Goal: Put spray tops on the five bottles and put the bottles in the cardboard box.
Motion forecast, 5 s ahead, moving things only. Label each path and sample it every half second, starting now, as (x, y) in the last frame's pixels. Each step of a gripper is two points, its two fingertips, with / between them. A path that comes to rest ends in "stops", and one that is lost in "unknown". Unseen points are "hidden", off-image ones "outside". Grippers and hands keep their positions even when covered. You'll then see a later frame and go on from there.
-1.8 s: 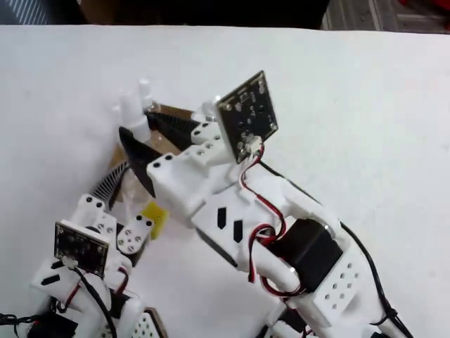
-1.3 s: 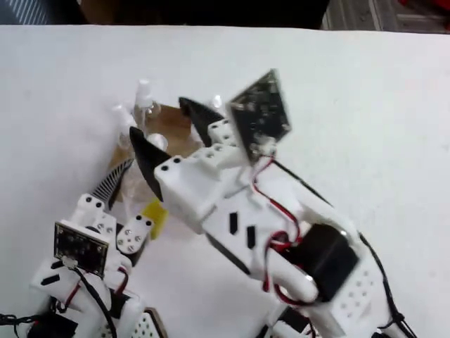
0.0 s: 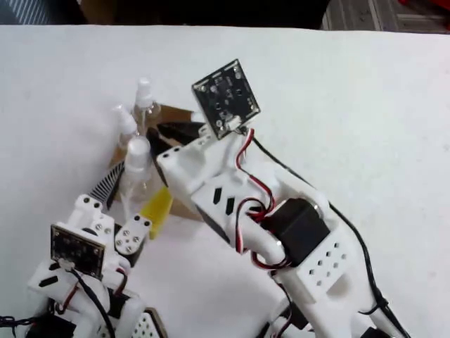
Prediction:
clear plastic bottle: (136, 196) (127, 177) (133, 146) (154, 151) (143, 172) (139, 178) (139, 182) (143, 180) (149, 177) (154, 173) (155, 172)
white spray top: (138, 156) (95, 144) (98, 96) (122, 92) (108, 127) (103, 147) (105, 154) (119, 149) (136, 141) (146, 136) (150, 136)
left gripper: (129, 159)/(171, 181) (86, 152)/(144, 145) (94, 112)/(146, 107) (120, 116)/(171, 108) (104, 143)/(161, 137) (97, 158)/(157, 150) (98, 163)/(157, 156) (111, 158)/(163, 153) (126, 152)/(171, 149) (136, 149)/(176, 146) (139, 149)/(178, 146)
right gripper: (148, 130)/(156, 125) (203, 125)/(212, 120) (169, 200)/(176, 194) (144, 206)/(153, 193) (140, 218)/(148, 205) (140, 220)/(147, 207) (148, 219)/(154, 212) (170, 216)/(175, 211) (194, 213)/(199, 209) (202, 212)/(207, 208) (202, 212)/(207, 208)

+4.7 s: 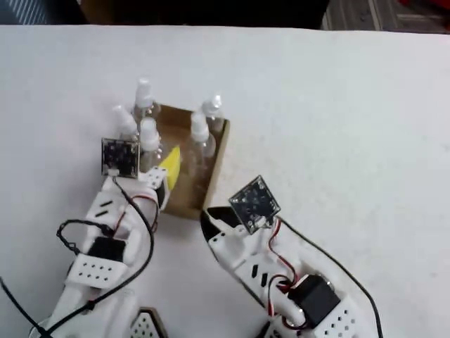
clear plastic bottle: (155, 171) (155, 173) (159, 173) (165, 173) (164, 176) (164, 177) (161, 179) (160, 179) (164, 181) stops
white spray top: (149, 134) (151, 137) (155, 136) (163, 136) (165, 141) (165, 142) (159, 144) (157, 144) (163, 154) (165, 157) (166, 158)
left gripper: (139, 148)/(178, 145) (139, 150)/(179, 147) (142, 149)/(181, 146) (148, 150)/(187, 150) (148, 154)/(188, 155) (148, 155)/(188, 156) (144, 156)/(187, 159) (143, 156)/(188, 160) (143, 157)/(199, 170) stops

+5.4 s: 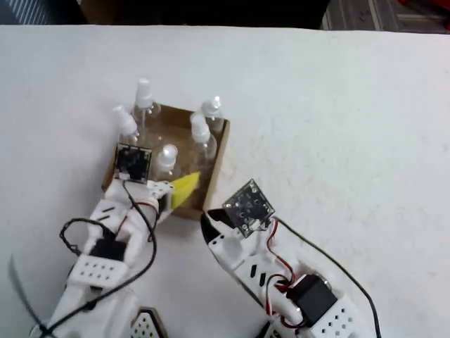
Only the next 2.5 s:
left gripper: (141, 155)/(200, 173) (131, 175)/(172, 186) (121, 194)/(143, 199) (124, 208)/(133, 210) (121, 211)/(127, 212) (120, 211)/(126, 213)
right gripper: (202, 214)/(207, 211) (228, 217)/(234, 213) (254, 219)/(260, 215) (266, 226)/(273, 223) stops

